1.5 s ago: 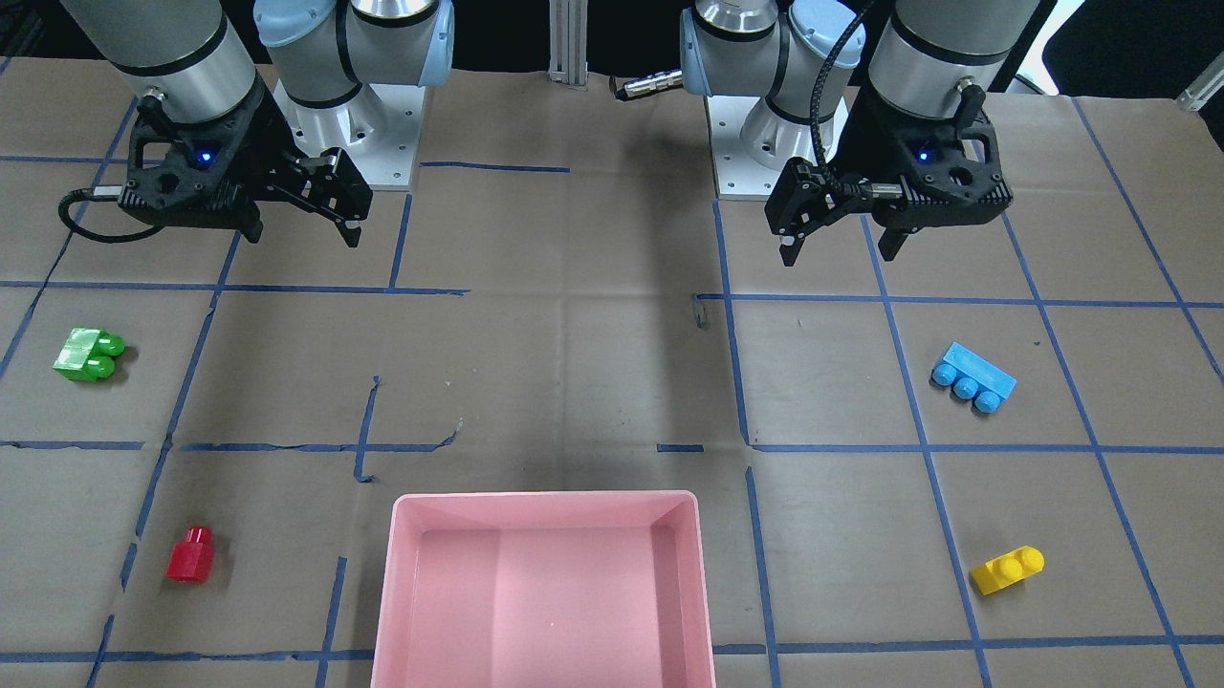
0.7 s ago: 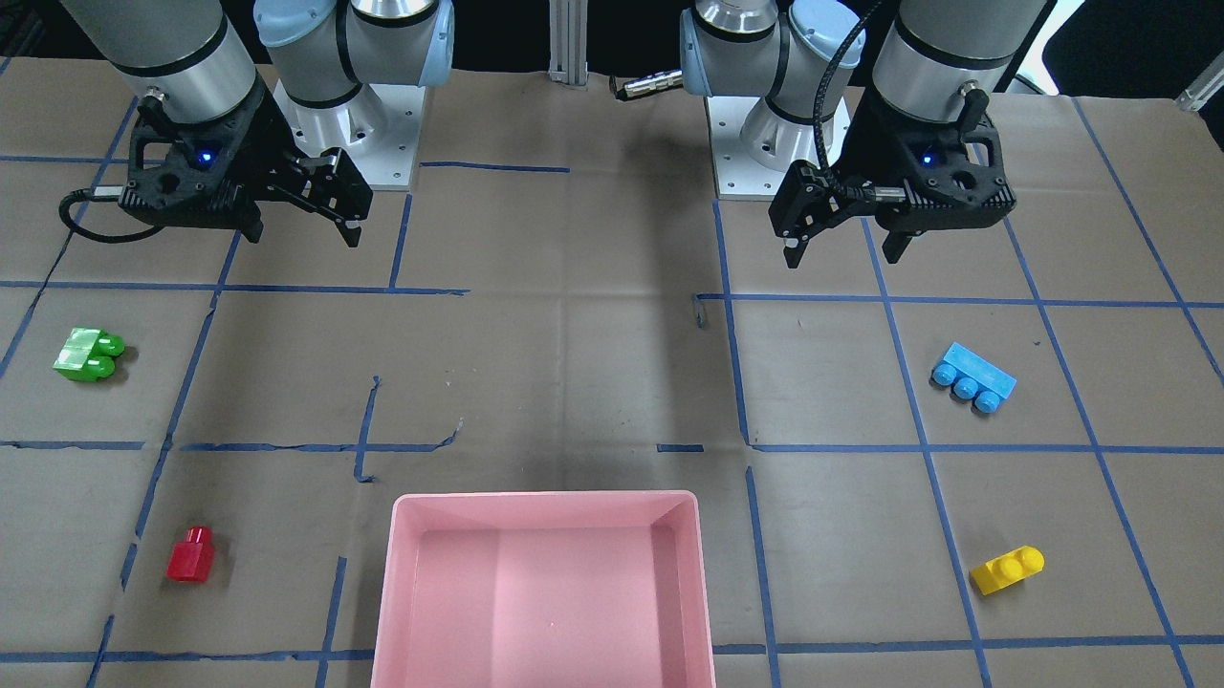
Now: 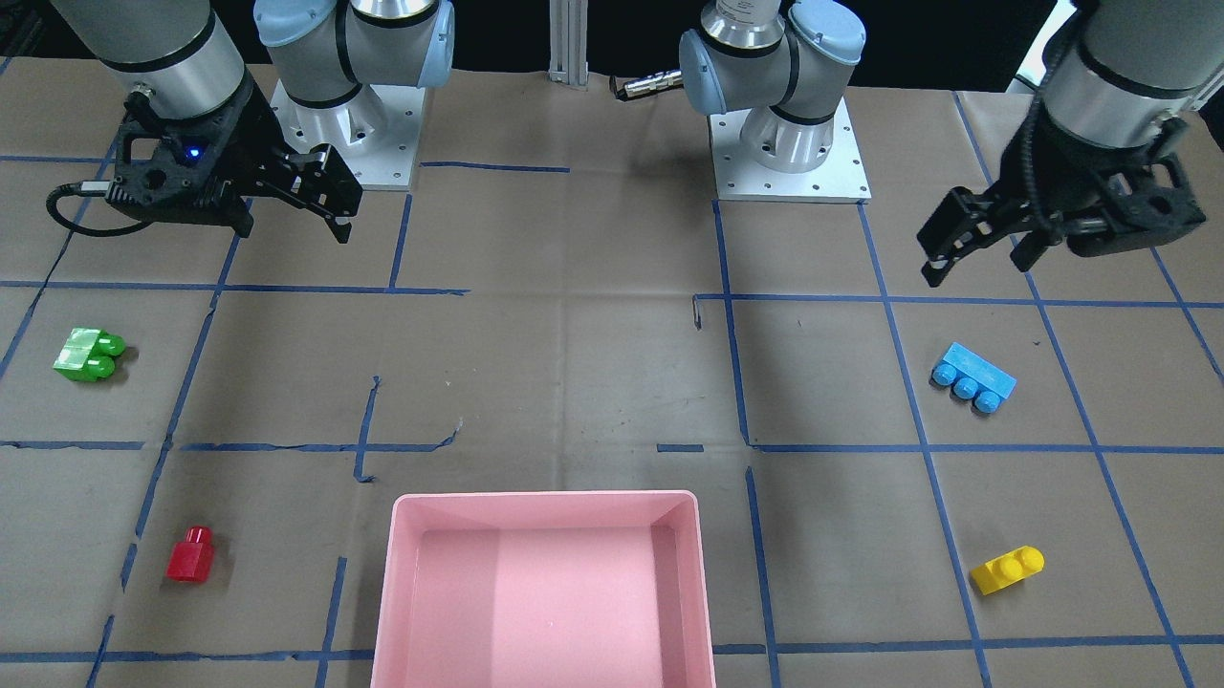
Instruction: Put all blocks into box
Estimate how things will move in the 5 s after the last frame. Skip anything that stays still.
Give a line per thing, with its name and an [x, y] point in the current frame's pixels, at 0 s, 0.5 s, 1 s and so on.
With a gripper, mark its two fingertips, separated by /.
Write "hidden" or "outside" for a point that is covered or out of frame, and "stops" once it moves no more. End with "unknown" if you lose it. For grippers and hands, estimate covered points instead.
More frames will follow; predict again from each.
green block: [90, 355] [90, 355] [90, 355] [90, 355] [90, 355] [90, 355] [90, 355] [87, 355] [84, 355] [50, 342] [187, 420]
robot's left gripper: [1020, 267]/[941, 283] [1139, 243]/[1089, 279] [1122, 231]/[1101, 281] [1073, 258]/[1059, 309] [1026, 302]/[1011, 350] [1013, 342]/[998, 389] [1000, 360]/[986, 406] [991, 369]/[979, 414] [986, 372]/[974, 415] [979, 381]/[970, 413] [976, 387]/[968, 416]
robot's right gripper: [343, 237]/[254, 232] [241, 259]/[149, 257] [92, 288]/outside [56, 335]/outside [84, 352]/[10, 347] [111, 357]/[42, 353] [121, 360]/[54, 356] [123, 359]/[57, 356] [118, 352]/[71, 350] [81, 337]/[33, 334] [51, 338]/outside

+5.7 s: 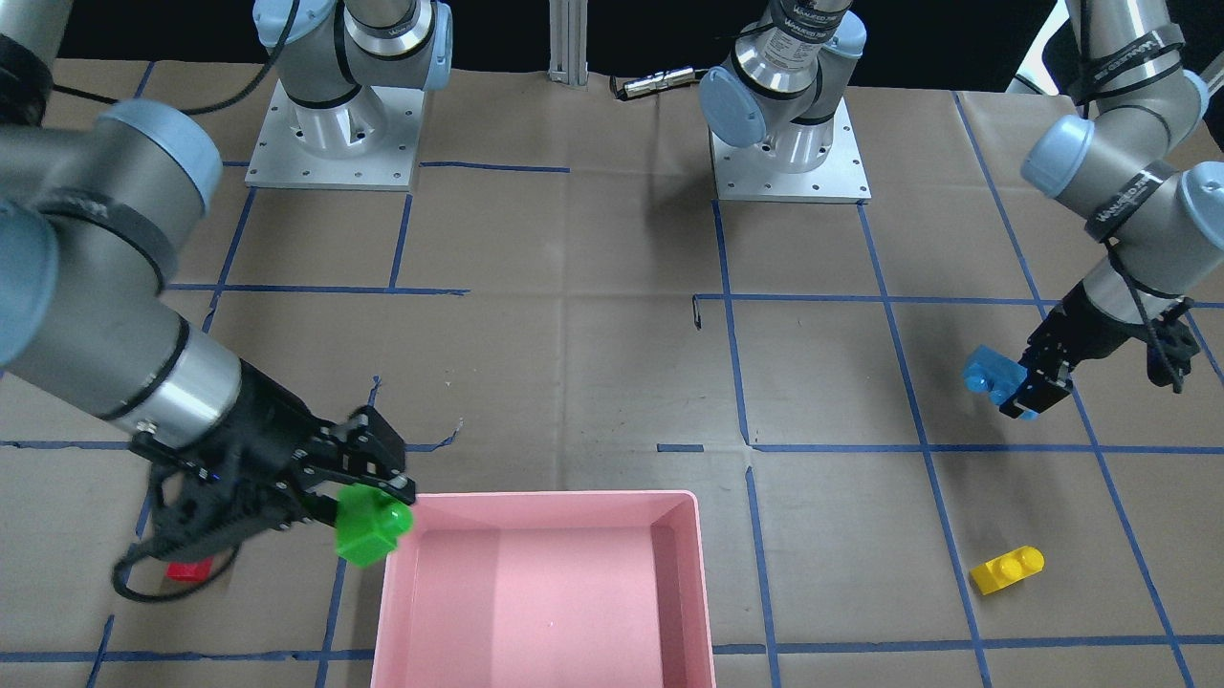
green block: [371, 524] [453, 582] [535, 640] [562, 659] stops
blue block: [1002, 382] [1008, 394] [1014, 405] [942, 439] [815, 490] [654, 554] [641, 577] [628, 600] [620, 615] stops
red block: [189, 554] [189, 554] [189, 554] [189, 554] [189, 554] [189, 554] [189, 554] [189, 554] [220, 556] [312, 560] [404, 564]
robot's left gripper: [1010, 383]/[1004, 413] [1073, 377]/[1063, 410] [1052, 407]/[1024, 433] [966, 447]/[919, 463] [828, 506]/[765, 514] [690, 566]/[626, 567] [648, 617]/[589, 617] [647, 622]/[564, 621] [717, 566]/[614, 567] [976, 503]/[865, 509] [1186, 493]/[1075, 480]
robot's right gripper: [406, 492]/[352, 516] [552, 571]/[500, 600] [567, 569]/[489, 614] [416, 533]/[324, 571] [187, 467]/[81, 490] [207, 527]/[117, 543] [233, 560]/[153, 574] [230, 555]/[173, 565] [203, 553]/[171, 558] [167, 510]/[131, 515] [361, 525]/[327, 529]

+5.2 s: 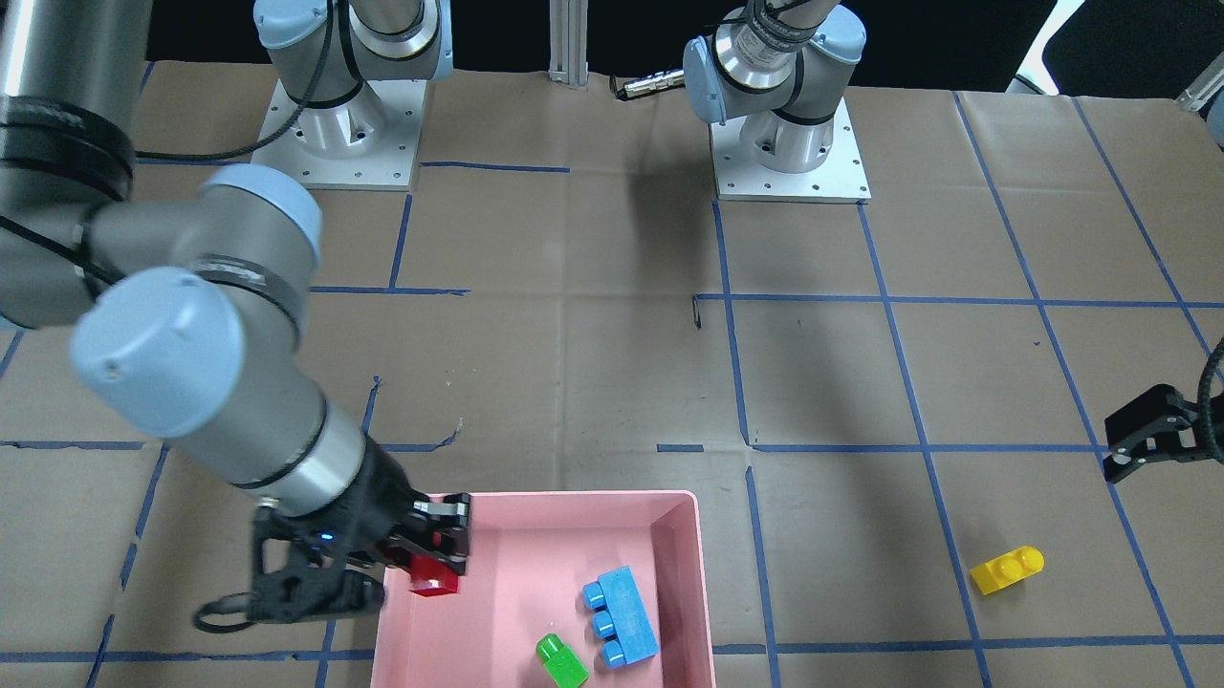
red block: [434, 566] [517, 583] [563, 586] [535, 561] [526, 552] stops
yellow block: [1006, 570] [1006, 570] [1006, 570] [1006, 570] [1006, 570] [1006, 570] [1025, 572] [1043, 575] [1019, 578] [910, 580] [801, 583]
robot's left gripper: [1220, 504]/[1108, 476] outside/[1129, 483] [1135, 598]/[1073, 518] [1076, 610]/[1029, 533] [1035, 605]/[994, 534] [1014, 591]/[977, 526] [1033, 567]/[1016, 538] [1039, 567]/[1023, 542] [1103, 570]/[1079, 543] [1051, 562]/[1020, 536] [814, 555]/[781, 540]
robot's right gripper: [454, 560]/[419, 564] [578, 606]/[544, 609] [600, 595]/[521, 604] [557, 590]/[470, 596] [398, 440]/[308, 456] [361, 252]/[263, 265] [417, 216]/[327, 214] [417, 219]/[329, 216] [411, 213]/[322, 209] stops

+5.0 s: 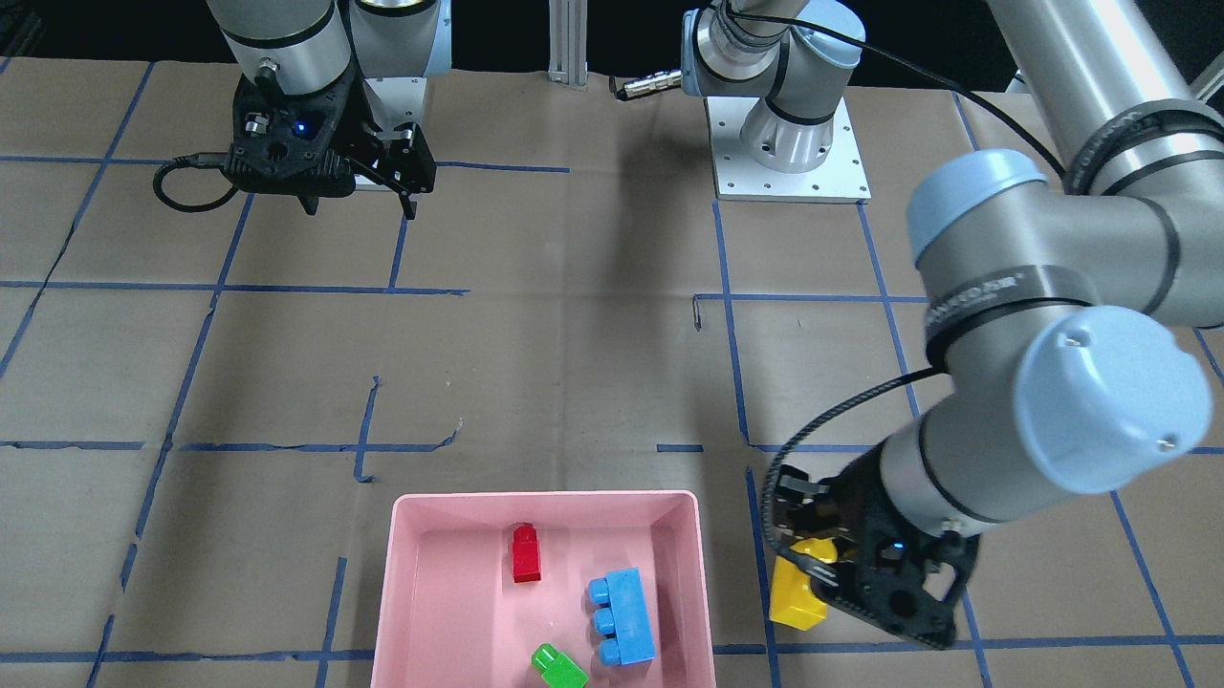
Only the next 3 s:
yellow block: [801, 583] [654, 613] [617, 652] [629, 680] stops
robot's left gripper: [814, 555]/[781, 540] [639, 583]/[606, 576] [625, 635]/[573, 624] [737, 586]/[638, 572] [902, 446]/[801, 432] [901, 307]/[805, 293] [877, 268]/[782, 254]

